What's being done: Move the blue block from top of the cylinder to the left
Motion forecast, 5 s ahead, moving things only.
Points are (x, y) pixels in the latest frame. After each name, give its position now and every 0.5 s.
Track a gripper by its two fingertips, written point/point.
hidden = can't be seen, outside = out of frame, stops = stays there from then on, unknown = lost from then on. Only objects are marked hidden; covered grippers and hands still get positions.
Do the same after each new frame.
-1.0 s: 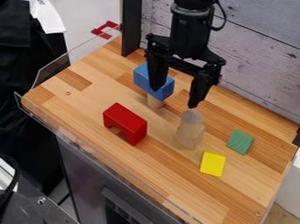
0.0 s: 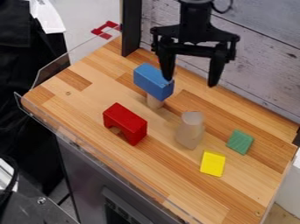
blue rectangular block: (154, 82) (154, 82) (154, 82) (154, 82) (154, 82) (154, 81) (155, 80) (155, 79) (140, 74) (121, 68) (111, 71)
black robot gripper: (169, 80)/(211, 86) (161, 74)/(202, 75) (154, 68)/(193, 64) (152, 70)/(186, 61) (140, 76)/(172, 64) (142, 79)/(170, 68) (144, 82)/(169, 72) (146, 85)/(167, 76) (131, 82)/(151, 73) (112, 78)/(131, 67) (103, 81)/(121, 70)

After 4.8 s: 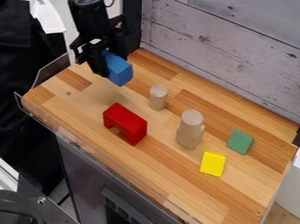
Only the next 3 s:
blue rectangular block: (113, 66) (107, 78) (104, 85) stops
black robot gripper: (105, 76)/(123, 65) (100, 87)/(117, 76) (96, 95)/(114, 83) (95, 81)/(120, 67) (95, 54)/(127, 39) (140, 47)/(182, 47) (152, 53)/(188, 68)

